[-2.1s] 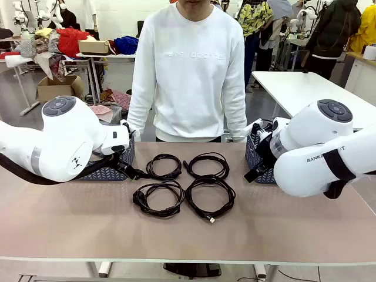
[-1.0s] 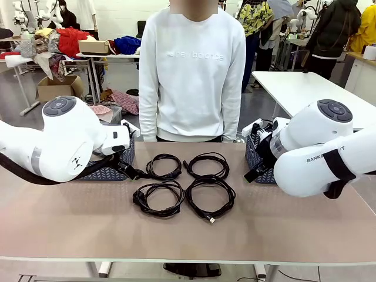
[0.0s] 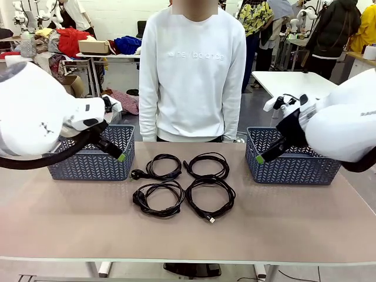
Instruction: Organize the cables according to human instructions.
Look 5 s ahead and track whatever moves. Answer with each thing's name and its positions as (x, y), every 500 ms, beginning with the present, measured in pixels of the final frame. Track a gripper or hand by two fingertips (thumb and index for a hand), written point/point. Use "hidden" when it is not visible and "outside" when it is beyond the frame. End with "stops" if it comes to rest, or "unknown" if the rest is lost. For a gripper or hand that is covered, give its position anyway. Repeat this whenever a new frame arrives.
hand on the left: outside outside outside outside outside (131, 118)/(125, 127) (105, 122)/(97, 135) stops
robot's left gripper: (121, 159)/(105, 147) (102, 151)/(89, 139) (89, 142)/(78, 131) (87, 138)/(75, 128) (88, 138)/(76, 127) (88, 138)/(76, 128) (88, 138)/(76, 128) (88, 138)/(76, 128) (95, 139)/(84, 127) (127, 156)/(122, 138) (142, 181)/(143, 162)
robot's right gripper: (274, 147)/(259, 159) (286, 135)/(273, 148) (297, 131)/(285, 142) stops

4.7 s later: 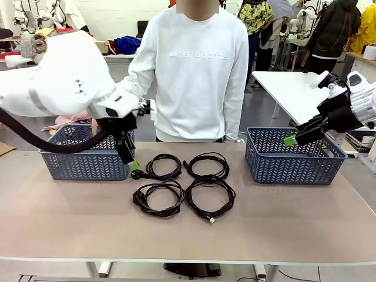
robot's left gripper: (135, 167)/(133, 149) (144, 185)/(145, 166) (143, 186)/(144, 167) (144, 191)/(147, 171) (145, 210)/(152, 190) (149, 221)/(157, 201) (151, 220)/(158, 200) (151, 220)/(158, 201) (152, 220)/(159, 200) (151, 221)/(159, 202) (151, 221)/(158, 204)

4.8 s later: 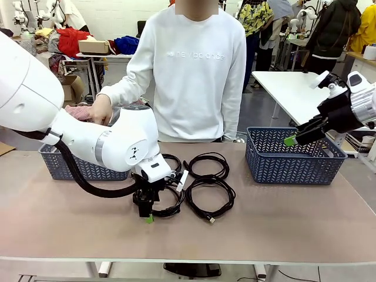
coiled black power cable: (159, 199) (157, 199) (156, 198) (155, 197) (154, 192) (153, 162) (139, 133) (126, 128) (127, 130) (118, 130) (101, 129)
hand on the left: (106, 125)/(96, 137) (107, 125)/(98, 137) (108, 126)/(100, 137) (109, 119)/(100, 120) (162, 115)/(160, 121) outside outside outside outside outside outside
robot's left gripper: (151, 222)/(158, 202) (151, 221)/(156, 208) (154, 215)/(154, 214) (154, 216)/(155, 213) (153, 210)/(155, 207) (152, 175)/(154, 172) (141, 147)/(142, 144) (129, 139)/(129, 136) (130, 140)/(130, 138) (121, 139)/(121, 137) (102, 137)/(102, 134)

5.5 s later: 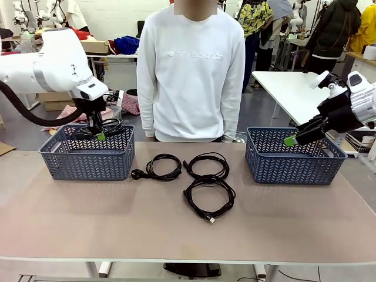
coiled black power cable: (99, 130) (101, 136) (101, 155) (101, 159) stops
robot's left gripper: (102, 139)/(103, 137) (103, 143)/(104, 139) (99, 147)/(101, 137) (98, 145)/(101, 134) (97, 145)/(101, 132) (98, 145)/(102, 133) (110, 142)/(112, 129) (128, 152)/(127, 138) (140, 171)/(138, 155) (140, 175)/(138, 158) (140, 175)/(138, 158)

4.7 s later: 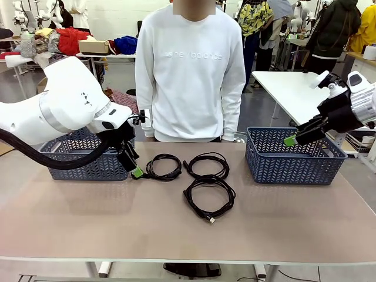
hand on the right: outside (274, 118)/(288, 126) (269, 119)/(284, 126) (266, 120)/(282, 126) (269, 121)/(284, 126) (273, 122)/(286, 127) (274, 122)/(287, 129) outside outside outside outside
robot's right gripper: (298, 131)/(287, 142) (298, 131)/(287, 142) (298, 131)/(287, 142) (298, 131)/(287, 142) (296, 132)/(285, 143) (268, 133)/(258, 145) (235, 147)/(225, 159) (229, 155)/(218, 167) (228, 156)/(217, 168) (219, 160)/(207, 172) (205, 178)/(192, 190)

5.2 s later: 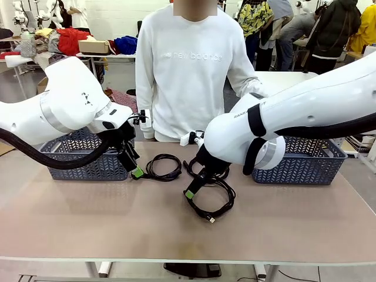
coiled black USB cable: (210, 199) (210, 199) (210, 199) (210, 199) (210, 199) (210, 199) (207, 197) (203, 195) (200, 193) (225, 172) (250, 152)
robot's right gripper: (202, 184)/(188, 197) (196, 194)/(183, 207) (198, 198)/(185, 211) (198, 202)/(185, 215) (199, 202)/(186, 216) (200, 204)/(188, 216) (196, 208)/(190, 215) (193, 211)/(192, 212) (194, 208)/(192, 210) (214, 192)/(213, 194) (247, 166)/(247, 169)

